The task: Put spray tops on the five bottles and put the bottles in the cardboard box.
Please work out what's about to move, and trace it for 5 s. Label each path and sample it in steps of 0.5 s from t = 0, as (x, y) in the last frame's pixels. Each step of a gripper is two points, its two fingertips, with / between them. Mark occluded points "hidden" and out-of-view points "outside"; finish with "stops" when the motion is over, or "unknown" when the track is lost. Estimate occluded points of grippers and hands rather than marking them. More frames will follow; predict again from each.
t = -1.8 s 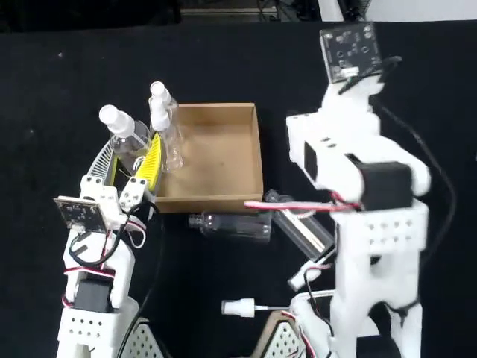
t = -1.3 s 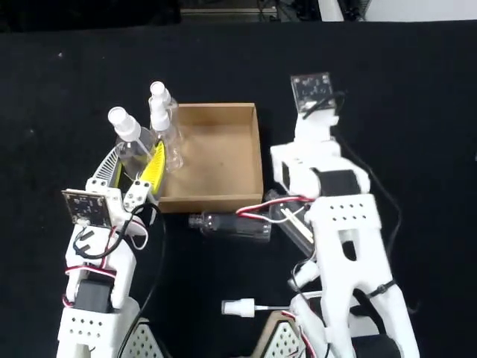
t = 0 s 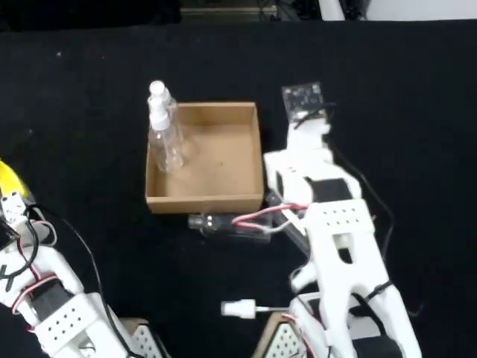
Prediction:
clear bottle with white spray top: hidden hidden hidden hidden hidden hidden hidden hidden hidden (21, 180) (63, 168)
left gripper: (0, 181)/(0, 158) (0, 198)/(0, 174) (0, 212)/(0, 187) (0, 217)/(0, 192) (0, 216)/(0, 191) (0, 214)/(0, 189) (0, 213)/(0, 187) (0, 213)/(0, 187) (0, 207)/(0, 183) (0, 164)/(32, 148) (42, 151)/(80, 140)

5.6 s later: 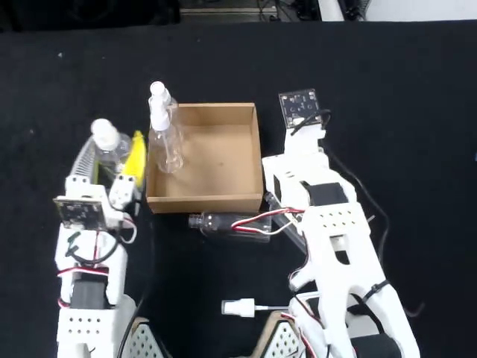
clear bottle with white spray top: (114, 154) (150, 156) (155, 150) (159, 154) (159, 156) (156, 155) (154, 154) (155, 157) (155, 157) (160, 172) (162, 175)
left gripper: (93, 136)/(138, 131) (133, 137)/(177, 139) (139, 132)/(180, 134) (145, 139)/(183, 142) (145, 144)/(181, 147) (143, 146)/(179, 147) (142, 146)/(178, 146) (142, 150)/(179, 151) (142, 150)/(179, 151) (144, 150)/(185, 152) (146, 147)/(185, 149)
right gripper: (281, 170)/(294, 168) (281, 170)/(294, 168) (281, 170)/(294, 168) (267, 164)/(280, 162) (257, 163)/(270, 160) stops

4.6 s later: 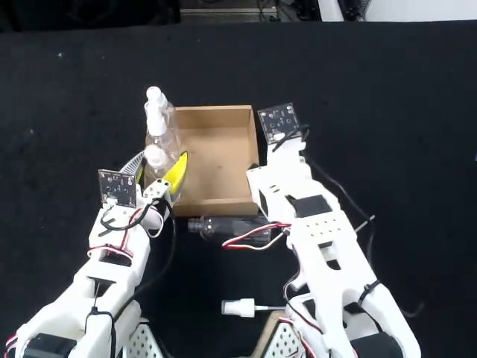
clear uncapped bottle: hidden hidden hidden hidden hidden (299, 225) (299, 225) (299, 225) (328, 229) (378, 234) (427, 240)
white spray top with tube: (320, 263) (320, 263) (320, 263) (320, 263) (320, 263) (320, 263) (320, 263) (320, 263) (322, 266) (325, 269) (327, 273)
left gripper: (145, 150)/(186, 152) (146, 146)/(185, 148) (144, 161)/(183, 164) (137, 176)/(176, 179) (131, 191)/(169, 193) (124, 207)/(162, 208) (131, 215)/(168, 219) (134, 218)/(171, 223) stops
right gripper: (254, 164)/(268, 161) (254, 164)/(268, 161) (254, 164)/(268, 161) (260, 169)/(274, 165) (266, 173)/(281, 169) (272, 177)/(288, 173) (285, 191)/(308, 178) (289, 218)/(315, 197) (316, 234)/(344, 215) (364, 236)/(394, 224) (411, 239)/(443, 234)

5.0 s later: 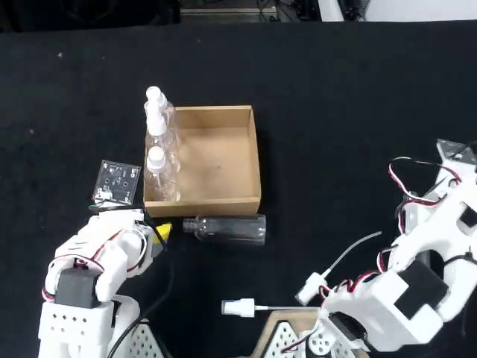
clear uncapped bottle: (427, 240) (426, 240) (426, 240) (431, 234) (436, 223) (441, 213) (433, 212) (426, 210) (431, 213) (446, 218) (461, 224)
left gripper: (134, 218)/(171, 224) (134, 218)/(171, 224) (134, 218)/(171, 224) (134, 218)/(171, 224) (134, 218)/(171, 224) (135, 218)/(172, 224) (142, 219)/(176, 228) (149, 220)/(181, 232) (169, 235)/(196, 252) (198, 259)/(218, 283) (227, 284)/(239, 314)
right gripper: (411, 239)/(443, 234) (411, 239)/(443, 234) (411, 240)/(443, 236) (416, 233)/(448, 229) (420, 223)/(452, 220) (426, 213)/(457, 210) (418, 212)/(450, 209) (411, 211)/(443, 207) (416, 214)/(447, 210) (431, 218)/(460, 216) (446, 222)/(472, 222)

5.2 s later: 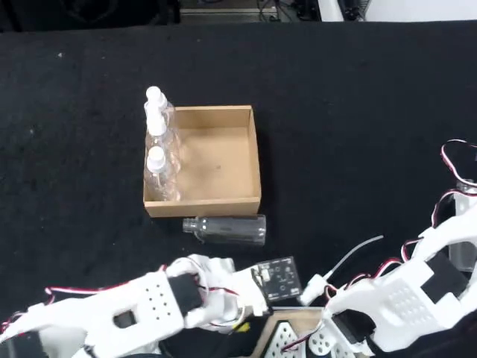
clear uncapped bottle: (467, 226) (467, 226) (467, 226) (467, 226) (460, 220) (410, 202) (360, 185) (328, 182) (308, 190) (291, 196) (291, 196)
white spray top with tube: (257, 308) hidden hidden hidden (214, 251) (131, 220) (48, 190) (26, 195) (44, 225) (58, 247) (55, 242)
left gripper: (238, 294)/(248, 327) (238, 296)/(243, 323) (238, 298)/(238, 320) (232, 289)/(233, 309) (198, 249)/(201, 269) (120, 223)/(132, 234) (42, 198)/(62, 200) (19, 207)/(42, 206) (34, 238)/(55, 240) (44, 260)/(60, 266) (32, 246)/(41, 261)
right gripper: (452, 224)/(476, 225) (452, 224)/(476, 225) (452, 224)/(476, 225) (452, 223)/(476, 224) (444, 218)/(468, 219) (393, 201)/(422, 200) (342, 183)/(375, 181) (309, 181)/(345, 178) (289, 188)/(324, 185) (272, 194)/(307, 191) (272, 194)/(307, 191)

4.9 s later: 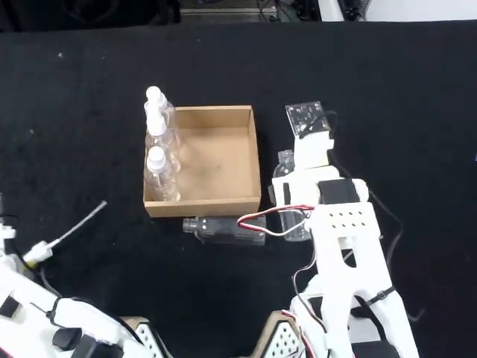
clear uncapped bottle: (291, 196) (291, 196) (291, 200) (291, 200) (291, 200) (291, 200) (291, 200) (292, 198) (293, 196) (298, 175) (277, 172)
white spray top with tube: (55, 242) (52, 239) (52, 239) (52, 239) (53, 254) (48, 261) (46, 260) (43, 259) (41, 258) (30, 239) (12, 212)
left gripper: (33, 248)/(41, 262) (28, 237)/(40, 257) (22, 222)/(39, 255) (27, 221)/(39, 255) (30, 236)/(34, 263) (32, 241)/(26, 261) (35, 230)/(24, 252) (38, 224)/(23, 246) (40, 223)/(24, 241) (22, 211)/(8, 227) (2, 190)/(0, 206)
right gripper: (272, 194)/(307, 191) (272, 194)/(307, 191) (272, 197)/(307, 194) (272, 197)/(307, 194) (272, 197)/(307, 194) (272, 197)/(307, 194) (272, 197)/(307, 194) (272, 195)/(308, 192) (273, 192)/(308, 189) (275, 165)/(315, 161) (250, 166)/(293, 157)

